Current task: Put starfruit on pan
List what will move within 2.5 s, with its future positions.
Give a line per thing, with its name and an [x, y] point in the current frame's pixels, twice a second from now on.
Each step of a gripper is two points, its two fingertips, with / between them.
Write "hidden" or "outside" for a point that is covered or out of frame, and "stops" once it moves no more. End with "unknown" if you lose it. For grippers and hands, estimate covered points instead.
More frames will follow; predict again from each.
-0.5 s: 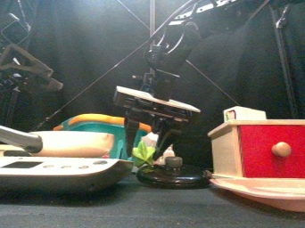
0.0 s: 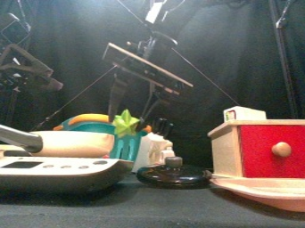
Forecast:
green starfruit: [126, 124] [96, 109] [94, 118] [95, 122] [92, 130] [87, 140]
right gripper: [111, 121]/[137, 130] [79, 104]/[109, 118] [75, 114]/[107, 128] [76, 118]/[108, 132] stops

